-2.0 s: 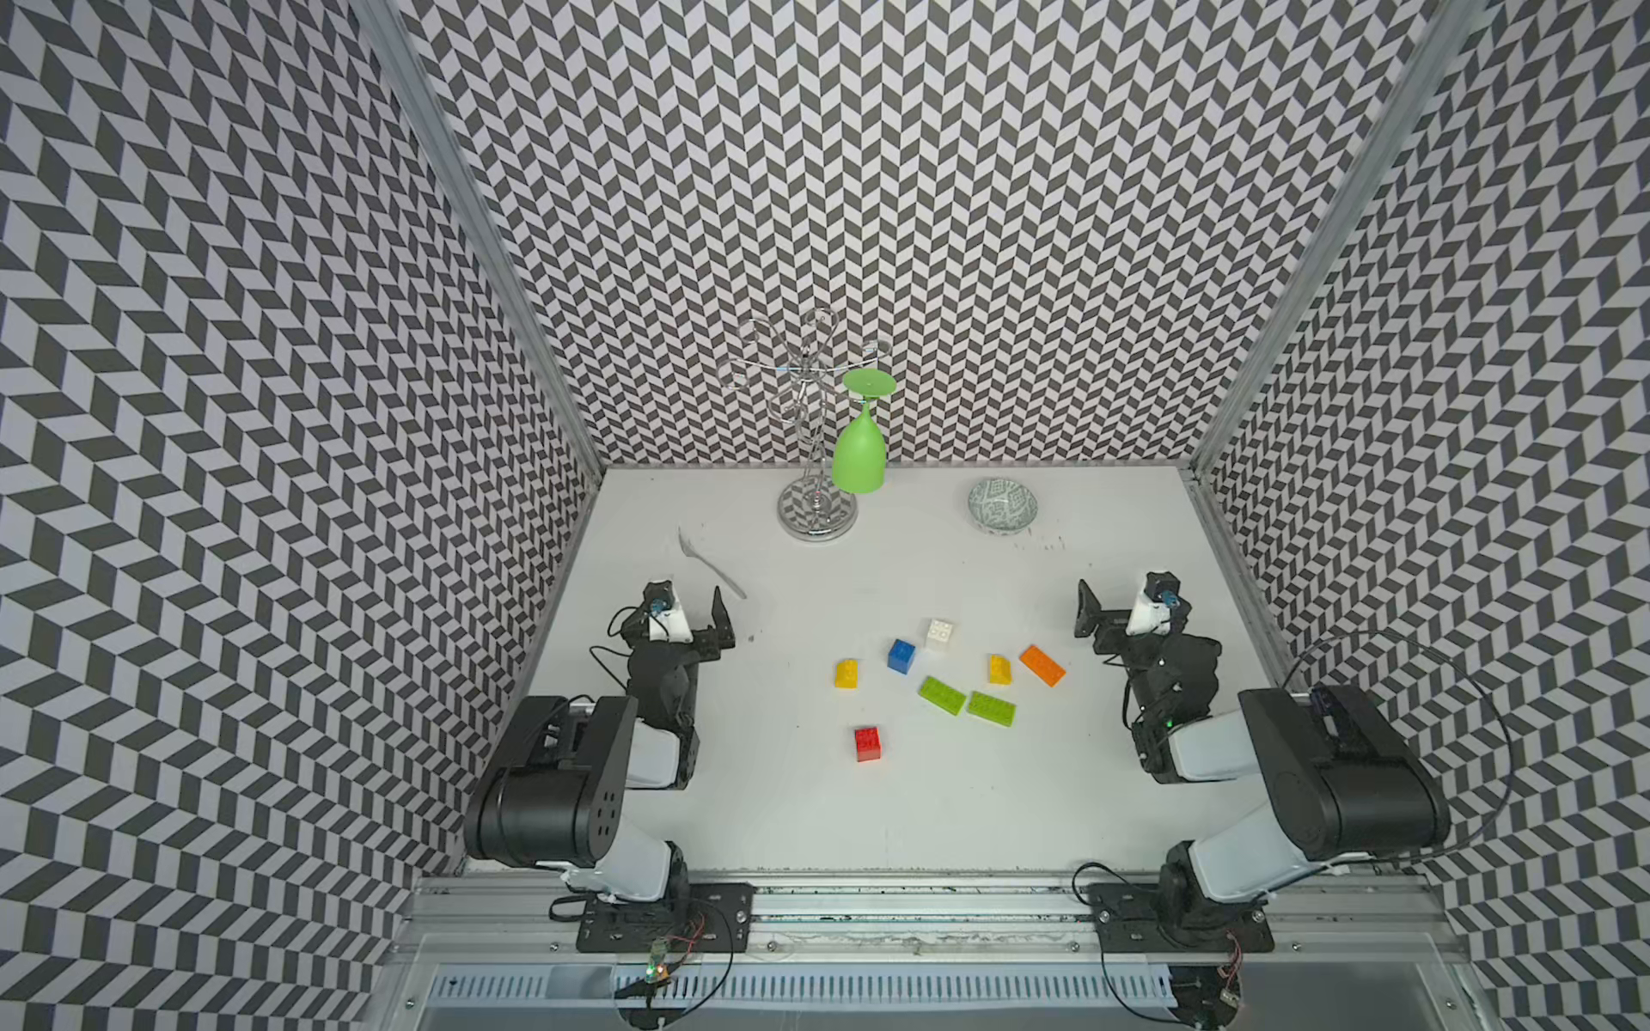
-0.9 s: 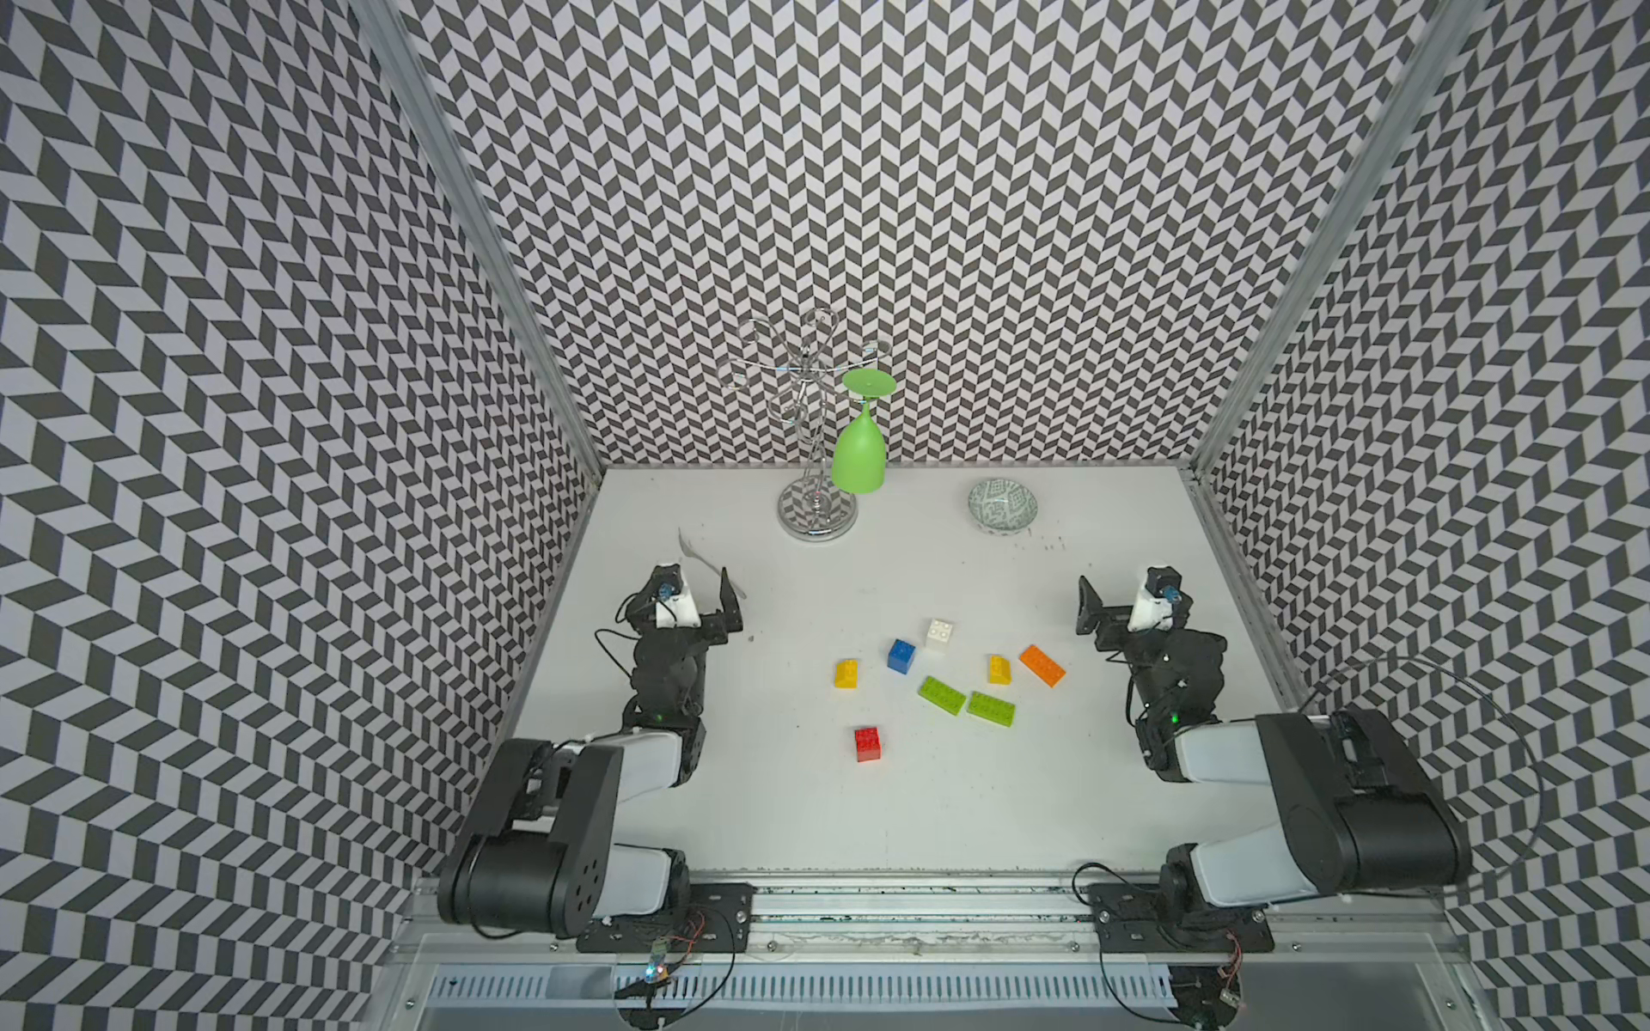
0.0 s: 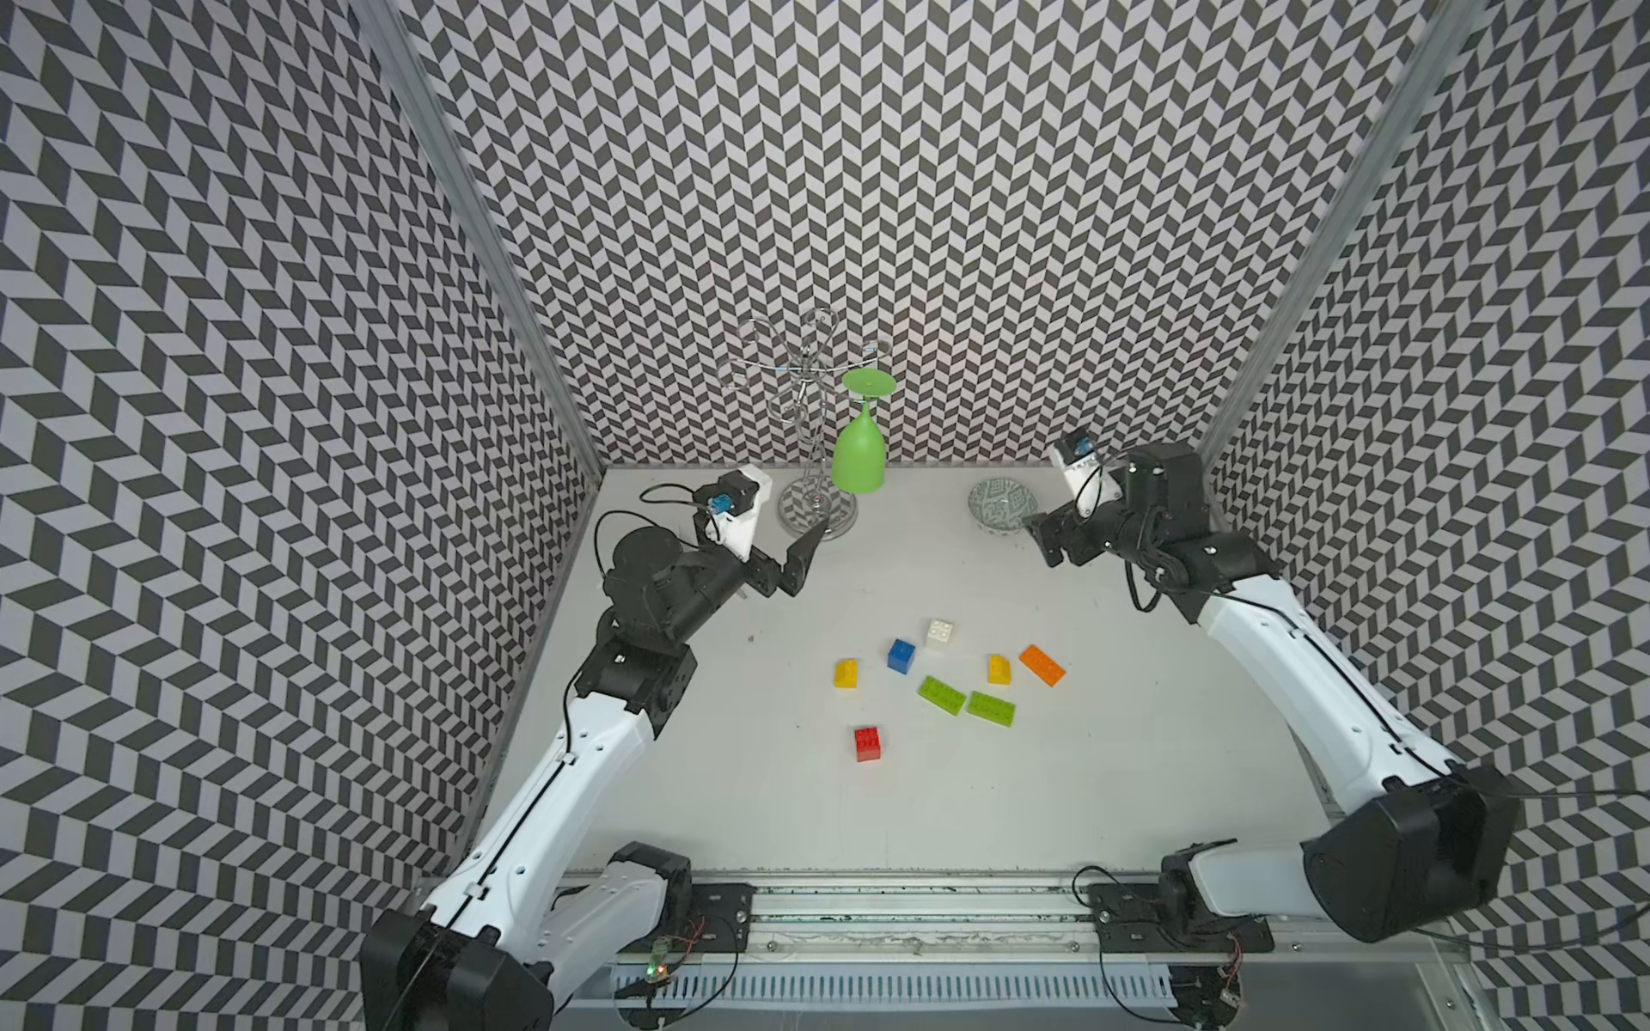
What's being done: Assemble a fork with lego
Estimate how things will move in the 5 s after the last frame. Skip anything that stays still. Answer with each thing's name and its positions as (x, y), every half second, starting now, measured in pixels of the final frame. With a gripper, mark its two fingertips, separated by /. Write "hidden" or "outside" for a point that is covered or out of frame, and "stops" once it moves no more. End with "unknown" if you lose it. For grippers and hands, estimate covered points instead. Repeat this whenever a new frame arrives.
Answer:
robot's left gripper: (760, 477)/(824, 520) (828, 568)/(872, 627) (837, 602)/(877, 660) (838, 606)/(877, 663) (840, 608)/(879, 666) (842, 608)/(880, 667) (843, 610)/(880, 669) (843, 612)/(881, 670) (844, 612)/(881, 670) (844, 612)/(881, 670) (861, 624)/(893, 687)
robot's right gripper: (1024, 521)/(1082, 486) (1015, 648)/(1052, 597) (996, 674)/(1017, 621) (988, 677)/(1006, 625) (992, 683)/(1006, 636) (994, 683)/(1006, 642) (992, 686)/(1002, 650) (990, 683)/(996, 658) (991, 681)/(998, 652) stops

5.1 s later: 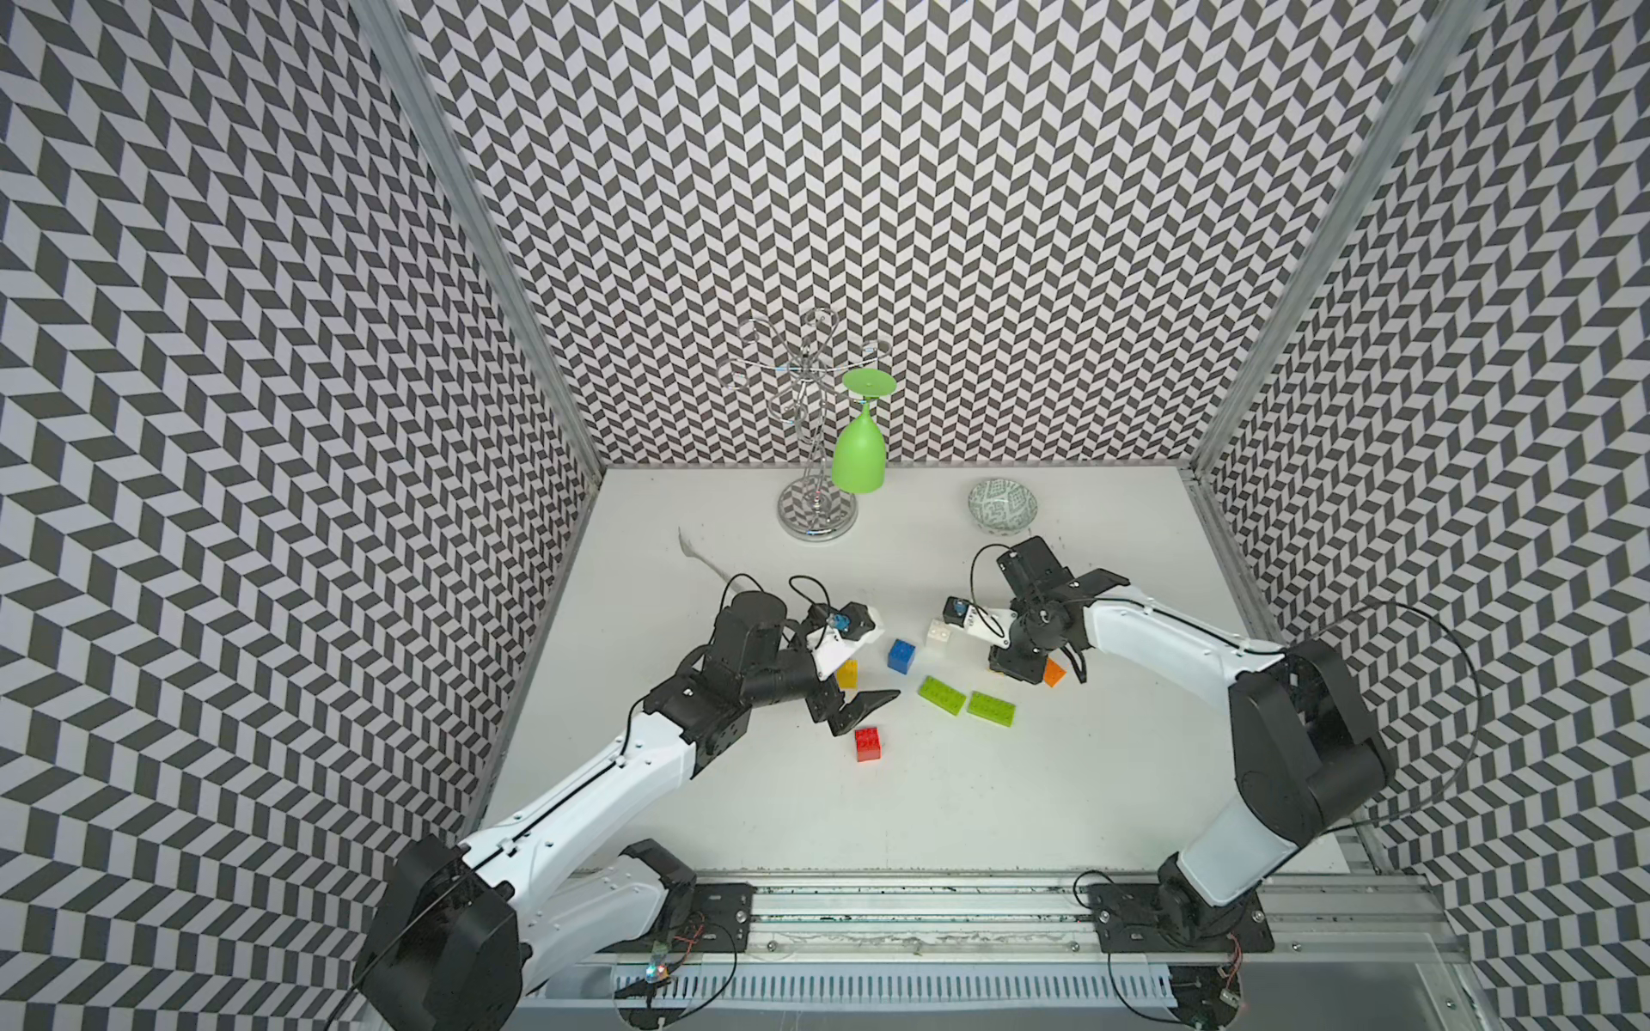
robot's left gripper: (866, 627)/(896, 692) (873, 641)/(901, 711) (865, 638)/(896, 706) (864, 637)/(895, 704) (863, 637)/(894, 704) (860, 630)/(893, 698) (853, 620)/(891, 685) (794, 570)/(850, 611) (706, 551)/(770, 555) (690, 591)/(751, 581) (691, 594)/(751, 584)
robot's right gripper: (993, 666)/(998, 649) (1002, 699)/(1007, 680) (999, 712)/(1003, 694) (997, 711)/(1001, 693) (993, 709)/(997, 690) (986, 701)/(990, 683) (991, 718)/(1000, 683) (955, 662)/(971, 619) (865, 666)/(875, 618) (841, 682)/(846, 637) (845, 694)/(847, 650)

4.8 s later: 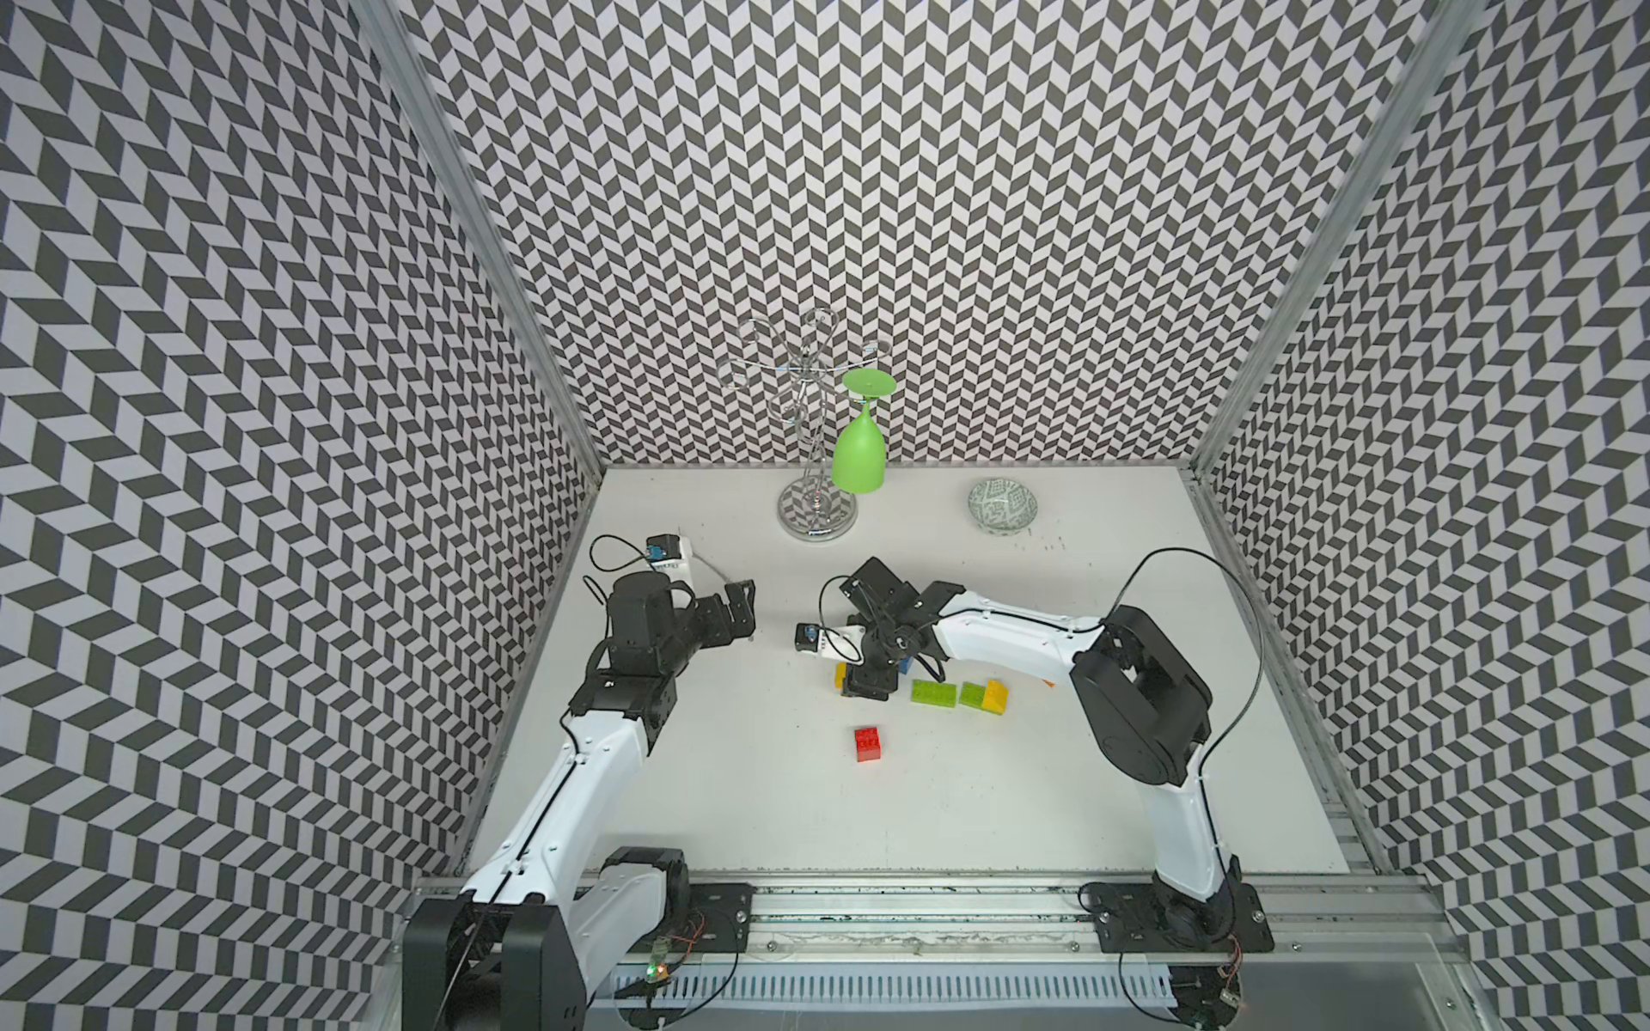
yellow lego brick: (846, 673) (846, 675) (846, 678) (848, 680) (848, 678) (848, 678) (843, 662) (890, 658) (907, 668) (917, 680) (922, 687)
robot's left gripper: (691, 596)/(751, 586) (692, 594)/(752, 584) (691, 594)/(750, 583) (693, 591)/(752, 581) (695, 590)/(754, 580) (697, 589)/(755, 580) (721, 583)/(775, 583) (773, 581)/(827, 612) (819, 623)/(865, 677) (803, 626)/(854, 671) (793, 619)/(847, 661)
robot's right gripper: (844, 693)/(846, 649) (843, 690)/(844, 649) (845, 691)/(844, 663) (846, 695)/(845, 669) (844, 691)/(844, 666) (844, 688)/(843, 668) (845, 670)/(845, 650) (888, 657)/(889, 635) (931, 678)/(934, 657) (932, 695)/(934, 675) (925, 694)/(928, 674)

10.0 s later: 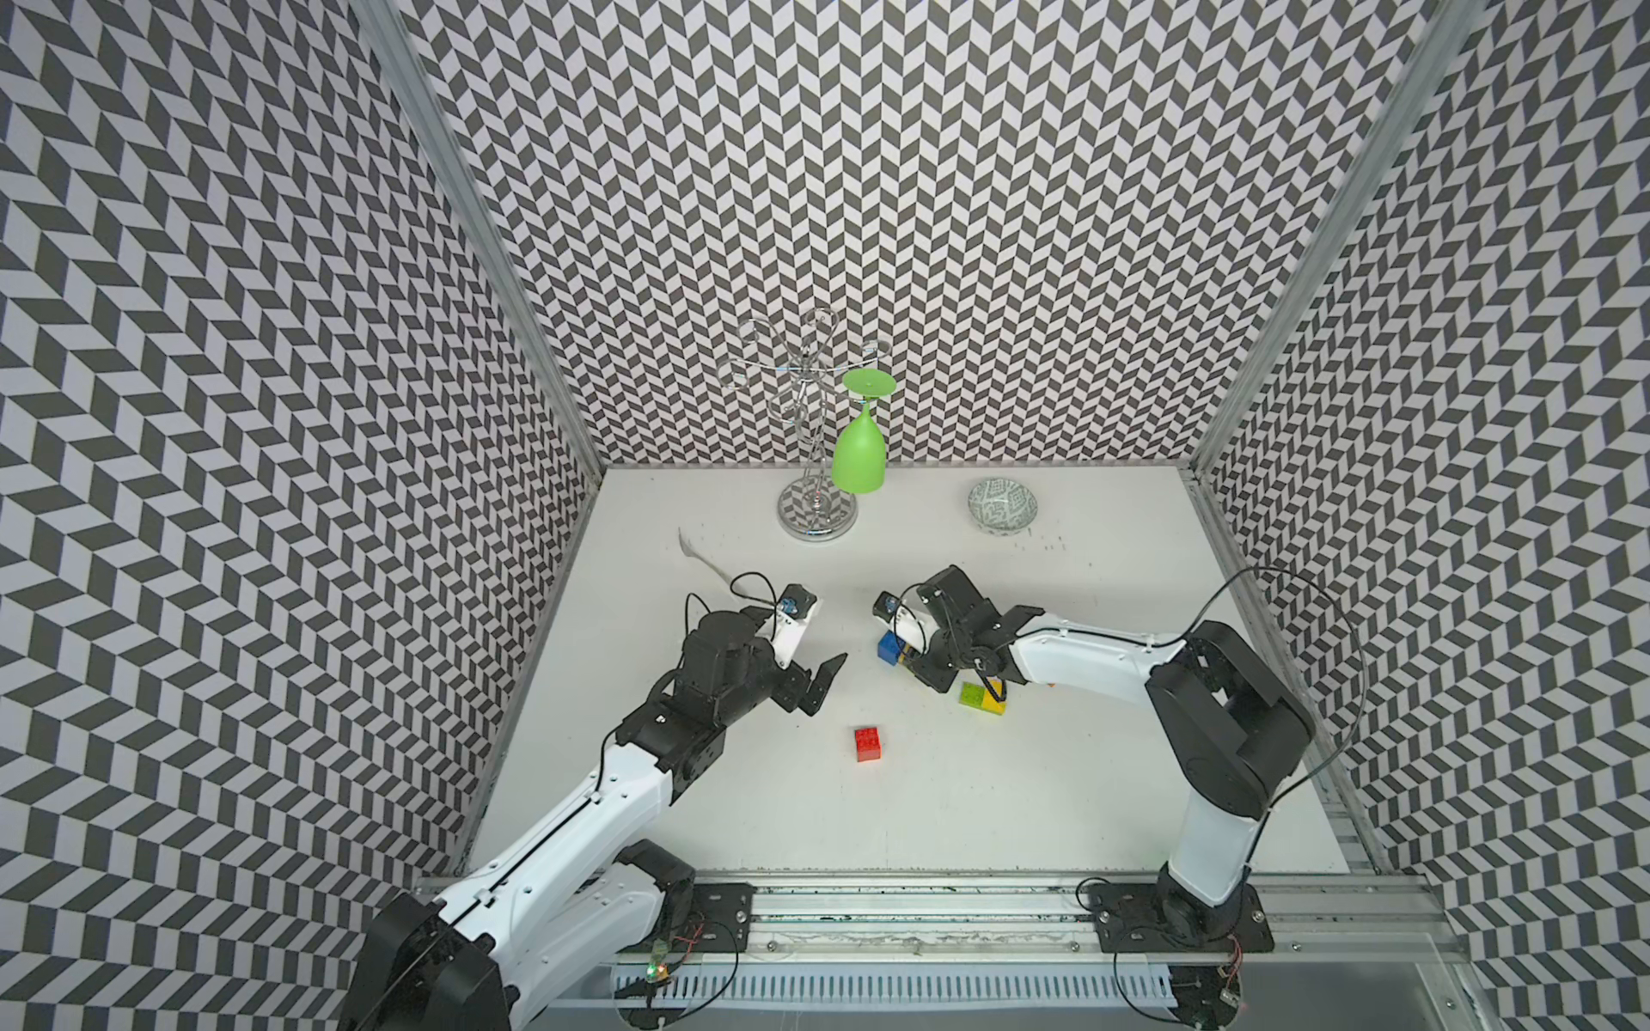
robot's left gripper: (790, 615)/(844, 657) (789, 615)/(843, 657) (790, 615)/(844, 656) (788, 614)/(842, 654) (748, 602)/(810, 628) (751, 604)/(812, 630) (752, 604)/(813, 631) (753, 605)/(814, 631) (754, 605)/(815, 632) (760, 606)/(820, 634) (788, 609)/(841, 646)
robot's right gripper: (912, 664)/(921, 647) (912, 664)/(922, 647) (936, 693)/(943, 675) (932, 694)/(939, 675) (923, 719)/(930, 699) (923, 738)/(930, 715) (923, 749)/(934, 716) (926, 741)/(938, 714) (926, 740)/(936, 719) (925, 720)/(933, 703) (939, 688)/(948, 671)

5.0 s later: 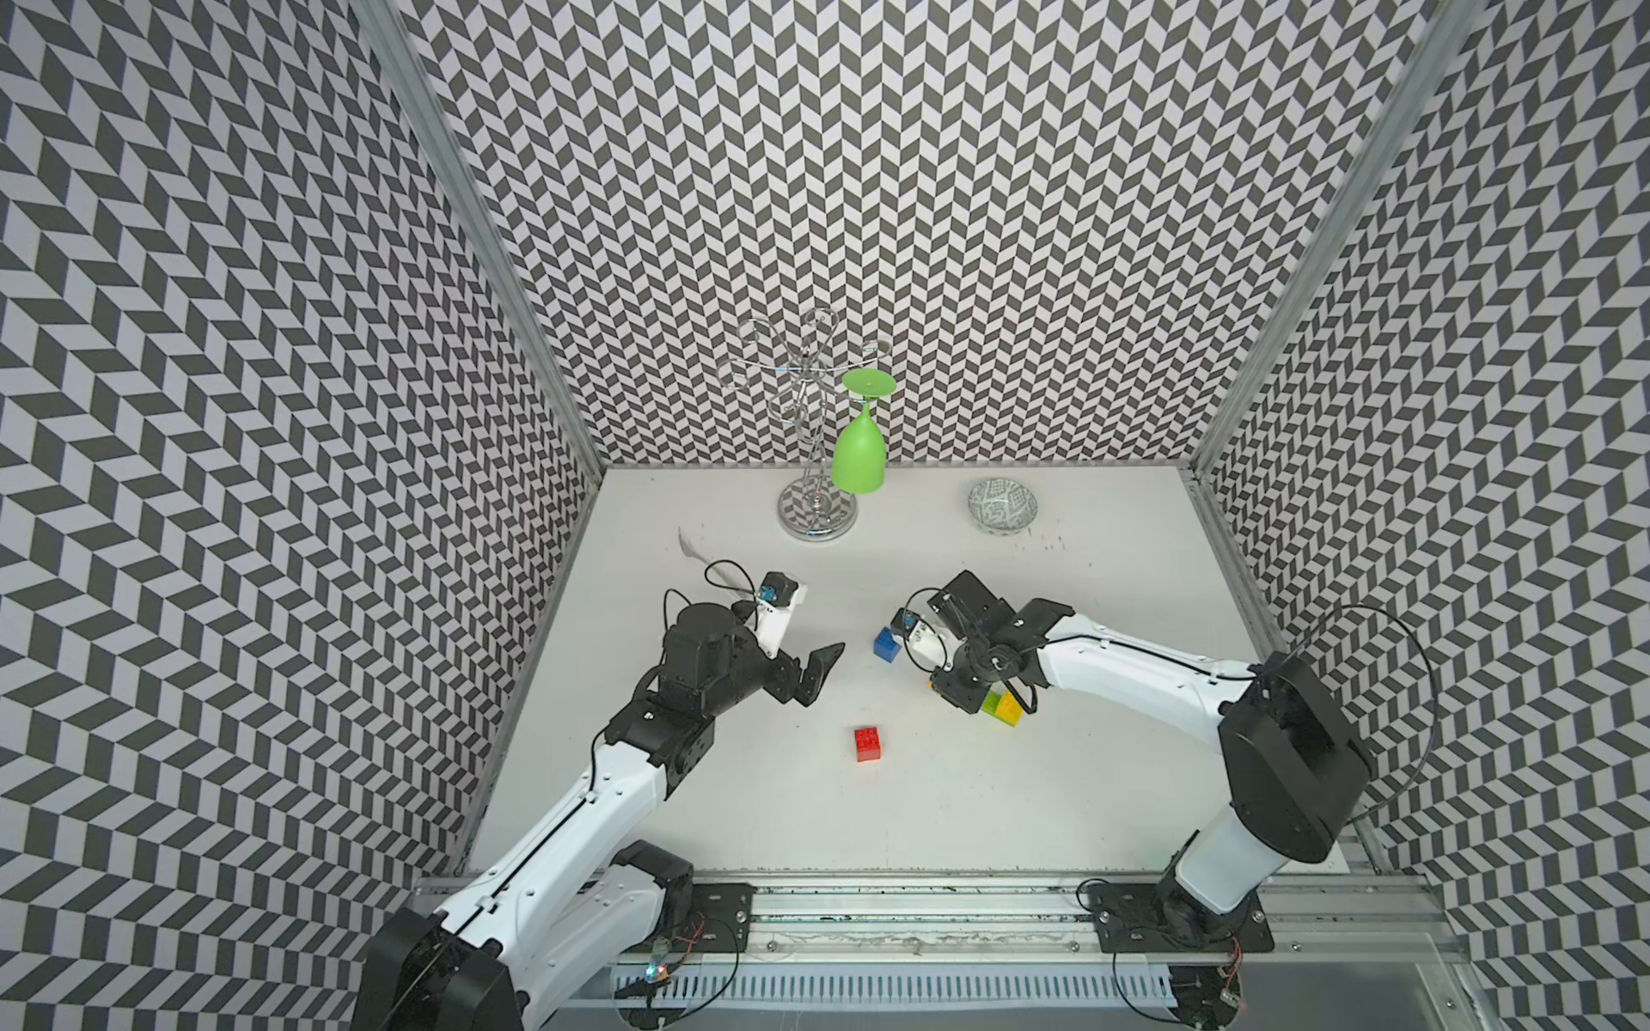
robot's left gripper: (788, 609)/(841, 646) (794, 612)/(846, 652) (796, 612)/(847, 653) (796, 612)/(847, 653) (796, 612)/(847, 653) (797, 614)/(848, 654) (797, 614)/(848, 654) (788, 610)/(841, 647) (778, 605)/(835, 640) (737, 589)/(800, 609) (728, 590)/(792, 605)
robot's right gripper: (939, 688)/(948, 671) (949, 693)/(958, 675) (950, 687)/(958, 670) (948, 686)/(956, 669) (944, 686)/(953, 670) (947, 681)/(957, 666) (941, 680)/(951, 665) (934, 688)/(943, 672) (926, 695)/(943, 668) (881, 646)/(904, 612) (870, 656)/(891, 625)

